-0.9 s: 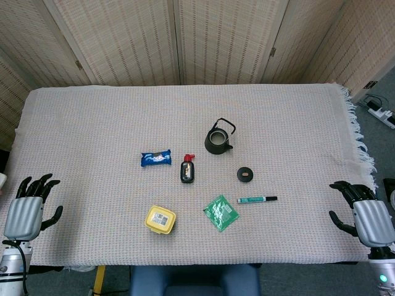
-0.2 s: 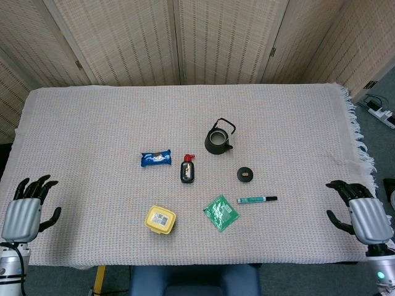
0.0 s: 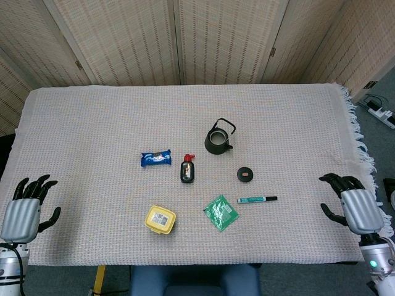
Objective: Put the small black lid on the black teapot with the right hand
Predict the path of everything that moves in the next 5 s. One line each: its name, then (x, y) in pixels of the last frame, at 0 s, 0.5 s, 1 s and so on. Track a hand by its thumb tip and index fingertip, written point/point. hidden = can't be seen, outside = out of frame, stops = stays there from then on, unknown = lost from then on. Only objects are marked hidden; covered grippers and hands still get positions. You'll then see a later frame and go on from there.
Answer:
small black lid: (245, 175) (245, 175) (245, 175) (245, 175) (245, 175) (245, 175) (244, 173) (231, 153) (221, 140) hidden hidden
left robot hand: (59, 208)/(57, 182) (58, 208)/(56, 183) (56, 209)/(54, 183) (55, 209)/(52, 184) (53, 210)/(51, 184) (53, 210)/(50, 184) (52, 210)/(49, 184) (53, 210)/(50, 185) (54, 212)/(52, 186) (50, 213)/(47, 188) (49, 214)/(46, 188)
right robot hand: (322, 204)/(319, 179) (285, 187)/(276, 158) (256, 183)/(245, 158) (250, 184)/(240, 162) (247, 183)/(239, 165) (245, 182)/(238, 166) (243, 179)/(237, 165) (231, 161)/(224, 146) (222, 148)/(215, 133) (215, 145)/(208, 126) (212, 145)/(203, 121)

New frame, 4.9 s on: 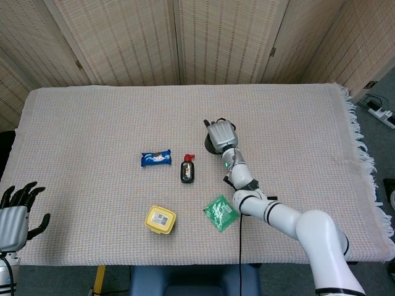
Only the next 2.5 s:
left robot hand: (48, 214)/(45, 188) (52, 213)/(49, 187) (51, 214)/(48, 188) (50, 213)/(48, 187) (54, 209)/(52, 184) (59, 206)/(56, 181)
right robot hand: (213, 145)/(204, 120) (207, 147)/(199, 125) (212, 156)/(201, 133) (221, 160)/(208, 135) (253, 165)/(241, 136) (287, 176)/(278, 144)

